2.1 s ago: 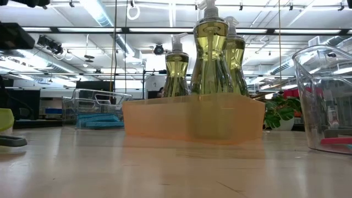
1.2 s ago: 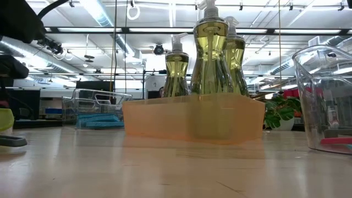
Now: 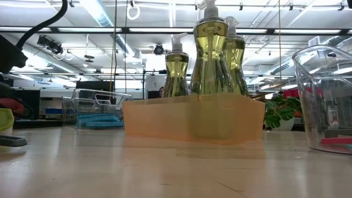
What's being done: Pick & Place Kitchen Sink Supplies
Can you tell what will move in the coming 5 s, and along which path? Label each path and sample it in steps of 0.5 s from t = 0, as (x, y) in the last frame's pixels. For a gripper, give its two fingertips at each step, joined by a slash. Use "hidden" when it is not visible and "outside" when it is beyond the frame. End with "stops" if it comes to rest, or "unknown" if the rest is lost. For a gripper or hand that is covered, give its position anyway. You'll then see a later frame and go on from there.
black slotted spatula with grey handle: (11, 141) (8, 142) hidden (4, 128) (9, 123) (11, 123) (29, 96) (57, 56) (85, 16) hidden hidden

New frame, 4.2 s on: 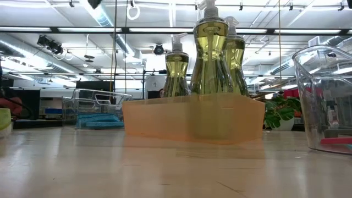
black slotted spatula with grey handle: (94, 3) hidden hidden hidden hidden hidden hidden hidden (175, 2) hidden hidden

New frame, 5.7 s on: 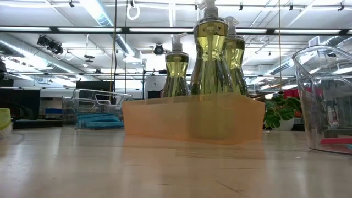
black slotted spatula with grey handle: hidden hidden (322, 8) (333, 21) (338, 34) (343, 46) (342, 74) (332, 125) stops
robot's left gripper: outside outside outside outside outside outside outside outside outside (93, 0)/outside (47, 29)/outside

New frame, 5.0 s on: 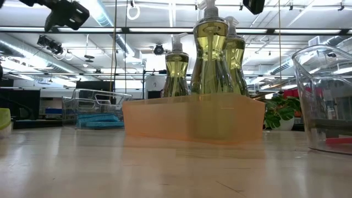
green dish brush: (4, 122) (4, 122) (4, 122) (4, 122) (4, 122) (3, 122) hidden hidden (2, 107) (18, 42) (50, 9)
robot's left gripper: (47, 29)/outside (21, 12)/outside (7, 30)/outside outside outside (1, 138)/outside outside outside outside (11, 53)/(0, 50) outside
robot's right gripper: outside outside outside outside/(222, 0) outside/(223, 4) outside/(223, 4) outside/(224, 5) outside/(224, 6) outside/(224, 6) outside/(223, 4) outside

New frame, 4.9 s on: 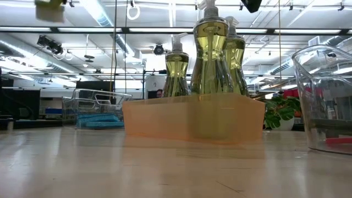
robot's left gripper: (59, 2)/outside outside outside outside outside outside outside outside outside stops

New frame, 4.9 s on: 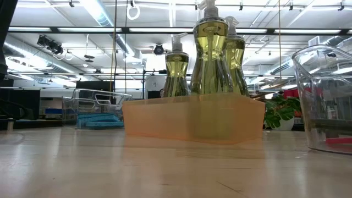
green dish brush: hidden hidden hidden hidden hidden hidden hidden hidden (344, 51) (339, 91) (334, 132)

